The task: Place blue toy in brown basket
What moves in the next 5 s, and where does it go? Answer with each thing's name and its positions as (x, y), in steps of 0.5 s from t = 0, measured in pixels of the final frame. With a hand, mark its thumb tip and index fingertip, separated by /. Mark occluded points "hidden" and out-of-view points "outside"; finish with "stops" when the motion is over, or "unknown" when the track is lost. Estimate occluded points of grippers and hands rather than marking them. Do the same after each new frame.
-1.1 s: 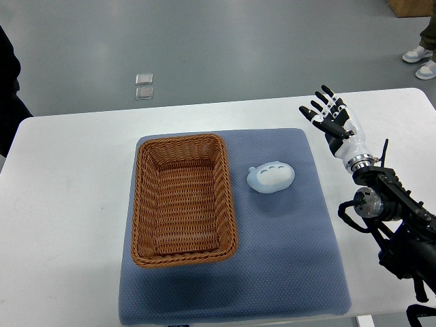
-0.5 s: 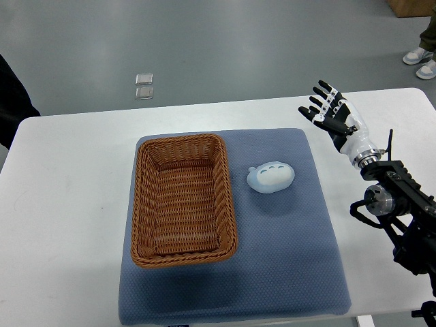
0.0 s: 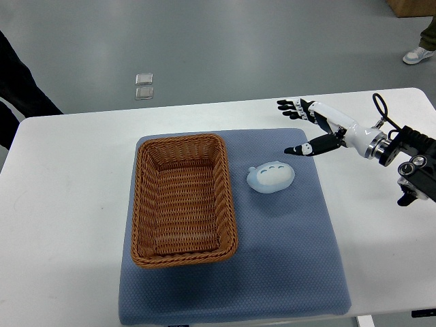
light blue plush toy: (271, 177) (271, 177) (271, 177) (273, 173) (253, 129) (202, 161) (173, 162) (188, 185) (183, 183) stops
five-fingered robot hand: (285, 151)/(278, 102) (279, 188)/(250, 146) (281, 196)/(252, 159) (277, 182)/(263, 159) (255, 138)/(242, 115) (209, 170)/(189, 147) (186, 174)/(155, 148) (212, 144)/(186, 96) (275, 117)/(291, 76) (293, 117)/(316, 89) (295, 116)/(317, 95)

